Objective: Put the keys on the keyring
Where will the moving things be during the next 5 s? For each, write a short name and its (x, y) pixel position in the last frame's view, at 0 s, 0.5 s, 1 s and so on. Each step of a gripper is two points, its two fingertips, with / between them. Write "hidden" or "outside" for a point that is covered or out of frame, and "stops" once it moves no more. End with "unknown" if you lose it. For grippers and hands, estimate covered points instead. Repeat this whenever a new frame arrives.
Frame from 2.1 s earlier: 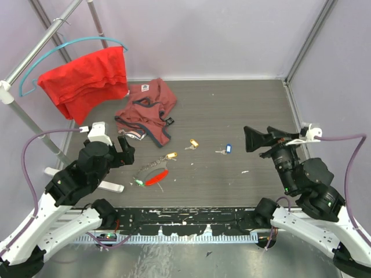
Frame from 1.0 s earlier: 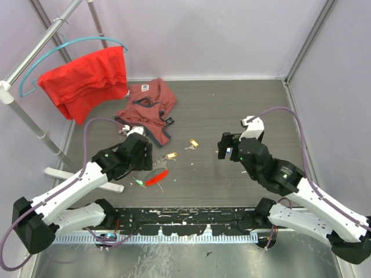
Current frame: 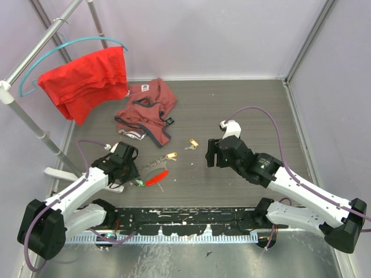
red-handled keyring holder with tagged keys: (154, 172) (154, 172) (154, 170) (143, 156) (172, 160) (175, 170) (171, 165) (175, 164) (180, 167) (178, 165) (180, 168)
robot's left gripper: (132, 178)/(138, 175) (134, 177)/(136, 176) (135, 166)/(135, 166) (146, 146)/(146, 146) (165, 146)/(165, 146) (168, 151)/(168, 151) (173, 157)/(173, 157) (175, 155)/(175, 155) (177, 154)/(177, 154) stops
robot's right gripper: (208, 156)/(223, 154) (207, 156)/(223, 154) (212, 152)/(228, 150) (223, 142)/(241, 140) (224, 141)/(237, 134) (203, 160)/(209, 150) (192, 166)/(194, 159) (190, 160)/(193, 155) (181, 168)/(183, 163) (177, 168)/(179, 163) (177, 167)/(178, 165)

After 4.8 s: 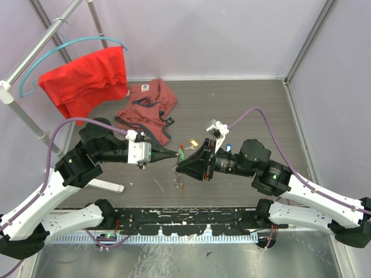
red-handled keyring holder with tagged keys: (180, 168) (182, 167) (177, 163) (178, 161) (182, 165) (182, 165) (179, 163) (178, 163) (179, 164) (182, 163) (185, 161)
robot's left gripper: (177, 154)/(177, 154) (179, 154)/(179, 154) (178, 151)/(178, 151) (178, 151)/(178, 151) (178, 151)/(178, 151) (178, 151)/(178, 151) (179, 151)/(179, 151) (179, 151)/(179, 151) (178, 151)/(178, 151) (169, 143)/(172, 158) (162, 143)/(167, 158)
robot's right gripper: (177, 168)/(178, 165) (177, 166)/(177, 166) (182, 163)/(185, 159) (182, 163)/(186, 158) (179, 164)/(183, 158) (180, 162)/(181, 161) (179, 163)/(181, 160) (178, 163)/(179, 161) (179, 162)/(179, 162) (182, 158)/(182, 158) (188, 145)/(188, 145)

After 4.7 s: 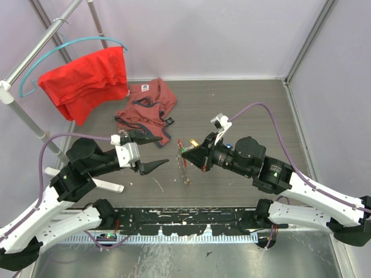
red-handled keyring holder with tagged keys: (183, 162) (186, 161) (188, 159) (191, 158) (194, 159) (199, 164) (201, 170) (199, 171) (197, 173) (195, 175) (199, 174)
robot's left gripper: (164, 139)/(170, 159) (164, 145)/(167, 158) (169, 139)/(173, 153) (169, 143)/(172, 155) (175, 138)/(179, 152) (171, 135)/(177, 150) (182, 141)/(185, 152) (185, 147)/(187, 156) (186, 148)/(187, 158) (190, 151)/(191, 158) (195, 155)/(195, 162)
robot's right gripper: (183, 154)/(183, 154) (189, 143)/(189, 143) (191, 137)/(191, 137) (198, 144)/(198, 144) (205, 142)/(205, 142) (204, 151)/(204, 151) (205, 155)/(205, 155) (202, 156)/(202, 156) (200, 159)/(200, 159) stops

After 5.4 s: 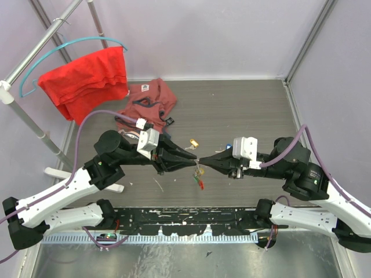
red-handled keyring holder with tagged keys: (199, 175) (196, 175) (196, 174) (194, 173) (197, 175) (194, 171) (189, 172) (184, 176) (182, 177) (182, 176) (186, 175)
robot's left gripper: (197, 158)/(197, 162) (197, 156)/(196, 162) (196, 157)/(196, 160) (197, 156)/(197, 160) (198, 159)/(198, 159) (189, 156)/(189, 156) (184, 161)/(184, 161) (183, 164)/(183, 164) (183, 165)/(183, 165) (181, 164)/(181, 164) (174, 158)/(175, 166)
robot's right gripper: (197, 160)/(197, 160) (197, 159)/(197, 159) (200, 159)/(200, 159) (200, 159)/(200, 159) (199, 159)/(199, 159) (203, 163)/(205, 153) (193, 162)/(194, 153) (189, 163)/(190, 155) (185, 164)/(185, 159) (183, 164)/(183, 164) (188, 162)/(188, 162)

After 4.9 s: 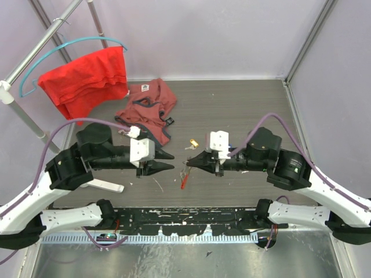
red-handled keyring holder with tagged keys: (185, 174) (190, 177) (184, 174) (183, 174) (186, 173) (187, 173) (181, 171) (178, 169) (181, 168) stops
robot's left gripper: (175, 159)/(175, 166) (178, 150)/(179, 159) (184, 151)/(184, 158) (184, 152)/(184, 159) (186, 153)/(186, 158) (188, 156)/(188, 156) (182, 157)/(182, 157) (177, 157)/(177, 157) (175, 156)/(175, 156) (181, 149)/(181, 149) (178, 148)/(178, 148)
robot's right gripper: (187, 162)/(187, 162) (192, 159)/(192, 159) (186, 156)/(186, 156) (188, 157)/(188, 157) (188, 156)/(188, 156) (186, 156)/(186, 156) (191, 164)/(191, 154) (185, 160)/(185, 151) (187, 159)/(188, 151) (188, 155)/(189, 147) (187, 154)/(188, 147)

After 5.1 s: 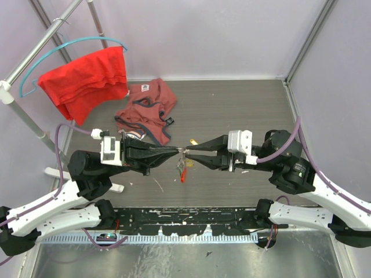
red-handled keyring holder with tagged keys: (183, 167) (181, 168) (180, 168) (181, 169) (181, 171) (185, 173) (190, 174) (192, 174) (189, 174) (188, 174) (184, 175)
robot's left gripper: (178, 149)/(178, 149) (179, 149)/(179, 149) (182, 150)/(182, 150) (178, 148)/(179, 158) (182, 150)/(183, 158) (184, 153)/(185, 161) (186, 156)/(187, 163) (189, 158)/(189, 162) (189, 158)/(189, 162) (188, 159)/(188, 159) (184, 160)/(184, 160)
robot's right gripper: (186, 154)/(186, 147) (184, 152)/(184, 148) (184, 151)/(184, 151) (185, 152)/(185, 152) (187, 159)/(187, 159) (191, 161)/(191, 161) (190, 161)/(190, 161) (190, 161)/(190, 161) (189, 161)/(189, 161) (190, 163)/(190, 157) (212, 155)/(215, 143)

